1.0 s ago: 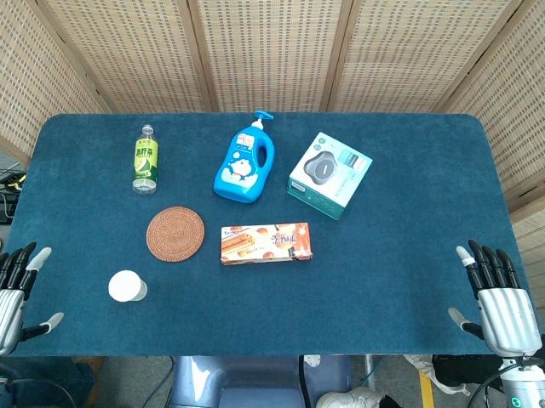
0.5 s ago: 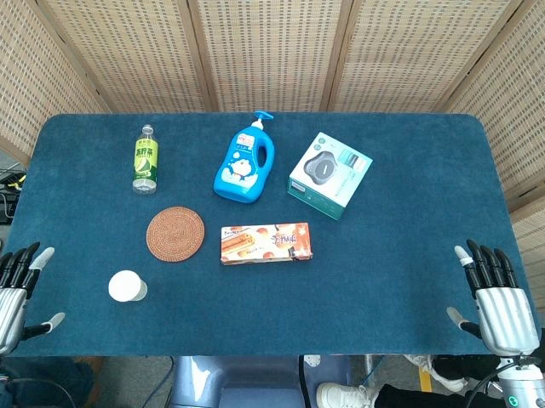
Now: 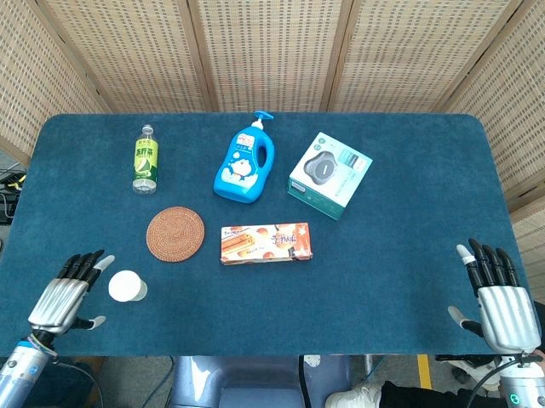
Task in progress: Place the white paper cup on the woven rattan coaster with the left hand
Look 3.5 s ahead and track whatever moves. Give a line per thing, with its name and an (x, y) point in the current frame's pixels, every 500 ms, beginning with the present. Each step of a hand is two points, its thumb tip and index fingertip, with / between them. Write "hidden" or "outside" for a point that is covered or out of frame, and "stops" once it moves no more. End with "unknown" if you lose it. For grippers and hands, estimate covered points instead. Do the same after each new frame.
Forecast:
white paper cup: (128, 286) (128, 286) (127, 287) (133, 243) (155, 228) (170, 227) (168, 223) (168, 223)
left robot hand: (104, 318)/(113, 257) (123, 304)/(135, 247) (129, 301)/(139, 264) (136, 256)/(143, 218) (158, 240)/(166, 205) (173, 238)/(181, 205) (167, 242)/(181, 189) (109, 242)/(105, 179)

